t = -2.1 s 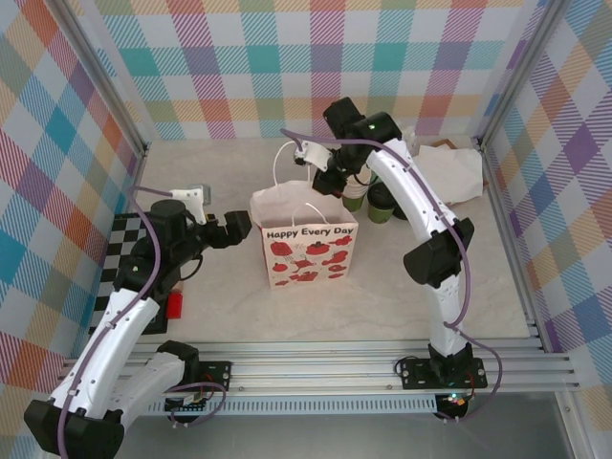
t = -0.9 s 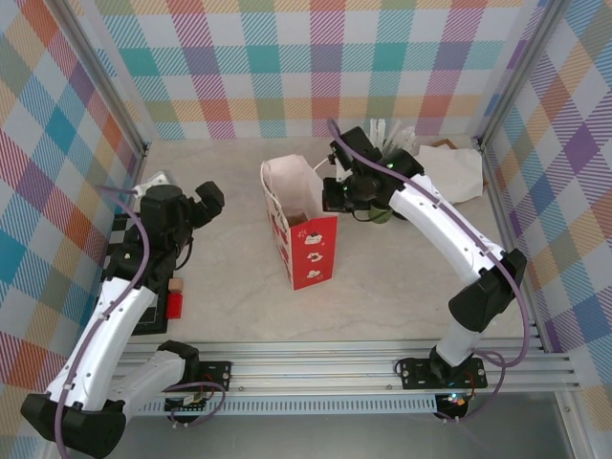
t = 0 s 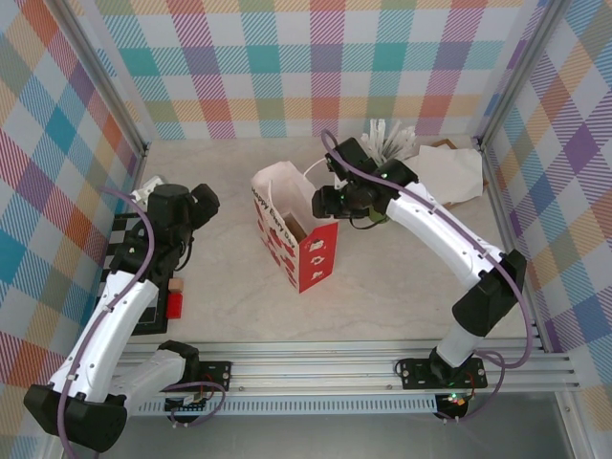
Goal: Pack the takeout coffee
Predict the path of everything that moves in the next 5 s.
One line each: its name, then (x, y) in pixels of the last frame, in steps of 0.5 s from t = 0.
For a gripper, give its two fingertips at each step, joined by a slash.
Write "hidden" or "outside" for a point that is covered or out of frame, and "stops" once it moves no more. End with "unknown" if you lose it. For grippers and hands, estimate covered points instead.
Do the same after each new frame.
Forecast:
green coffee cup with black lid: (381, 203) (381, 203) hidden hidden hidden (381, 203) (381, 202) (381, 202) (381, 202) (381, 217) (378, 246)
robot's left gripper: (173, 217)/(204, 194) (194, 207)/(224, 187) (225, 230)/(246, 203) (237, 220)/(259, 195) (203, 222)/(225, 194) (196, 229)/(219, 202) (183, 236)/(206, 206) (179, 236)/(202, 206) (178, 238)/(201, 208) stops
robot's right gripper: (318, 210)/(338, 209) (320, 212)/(354, 202) (299, 224)/(329, 221) (300, 229)/(330, 227) (356, 209)/(391, 203) (380, 217)/(412, 215) (373, 203)/(401, 197) (368, 197)/(395, 190) (371, 196)/(392, 191) (372, 210)/(394, 207) (367, 242)/(391, 239)

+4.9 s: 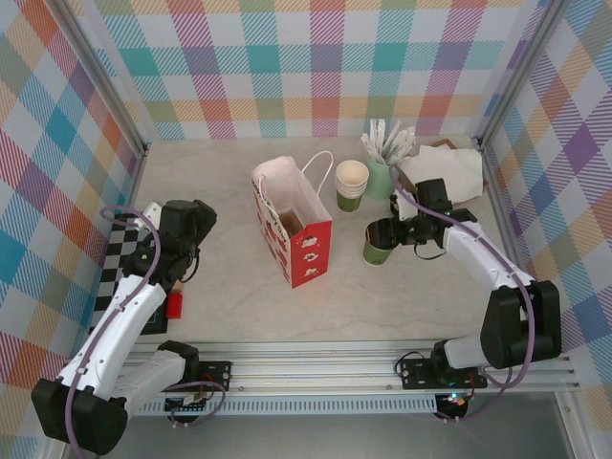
robot's right gripper: (371, 235)/(393, 233) (364, 248)/(391, 243) (372, 244)/(403, 241) (371, 237)/(404, 238) (366, 247)/(400, 244) (366, 250)/(401, 246) stops

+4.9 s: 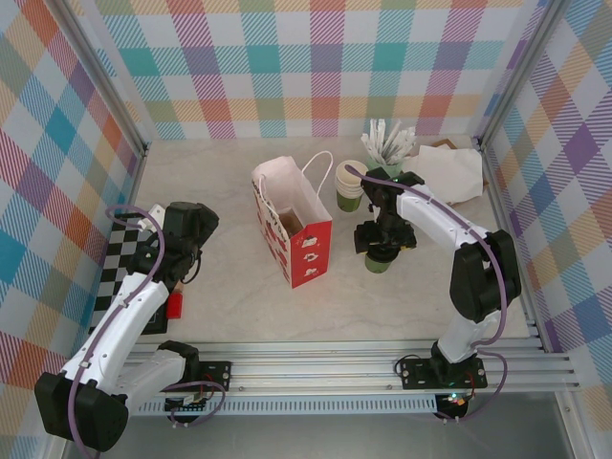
green coffee cup with black lid: (381, 253) (381, 253) (381, 252) (380, 249) (380, 257) (380, 258) (381, 257) (365, 234) (349, 210) (334, 186) (307, 195)
robot's left gripper: (179, 244)/(202, 215) (179, 244)/(202, 215) (179, 246)/(203, 217) (184, 244)/(209, 218) (185, 241)/(211, 215) (185, 241)/(211, 215) (185, 241)/(211, 215) (198, 213)/(225, 190) (215, 172)/(245, 154) (236, 162)/(266, 150) (265, 165)/(292, 156)
robot's right gripper: (365, 252)/(397, 249) (365, 255)/(397, 251) (371, 253)/(393, 251) (372, 247)/(396, 243) (369, 257)/(393, 254) (366, 259)/(395, 255) (368, 258)/(396, 254) (376, 239)/(406, 234) (365, 211)/(398, 202) (329, 199)/(361, 183) (295, 199)/(324, 184)

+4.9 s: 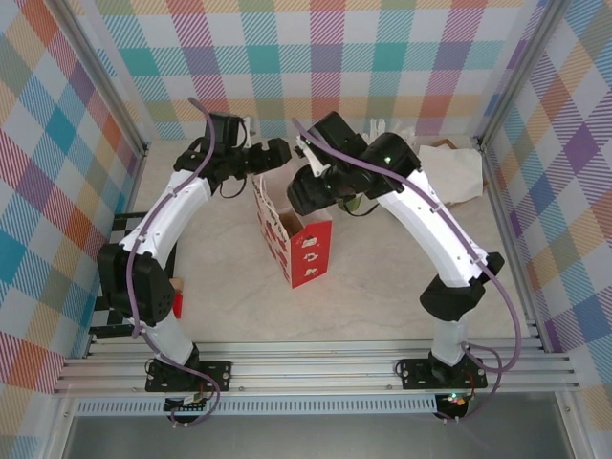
red and white paper bag: (293, 221) (297, 226) (307, 238) (307, 237) (306, 236) (305, 235) (304, 234) (303, 233) (303, 238) stops
green coffee cup with black lid: (307, 188) (308, 220) (308, 227) (307, 225) (307, 224) (307, 226) (307, 229) (305, 236) (304, 243) stops
robot's left gripper: (261, 164)/(288, 154) (271, 171)/(298, 160) (276, 180)/(303, 167) (225, 179)/(256, 168) (251, 199)/(273, 192) (266, 202)/(266, 202) (262, 216)/(262, 216) (269, 218)/(269, 218) (270, 221)/(270, 221) (213, 197)/(239, 191) (256, 175)/(275, 178)
robot's right gripper: (299, 199)/(329, 184) (307, 226)/(336, 211) (299, 226)/(328, 213) (294, 228)/(323, 217) (296, 226)/(325, 215) (290, 224)/(319, 214) (296, 229)/(325, 218) (294, 237)/(322, 226) (291, 246)/(318, 235) stops

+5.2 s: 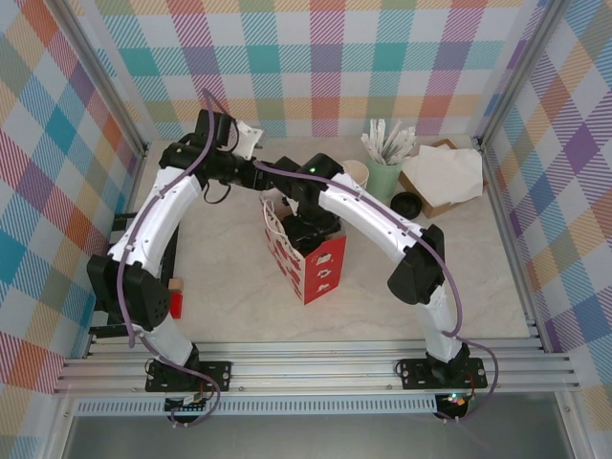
robot's left gripper: (264, 174)/(280, 178) (275, 179)/(277, 179) stops

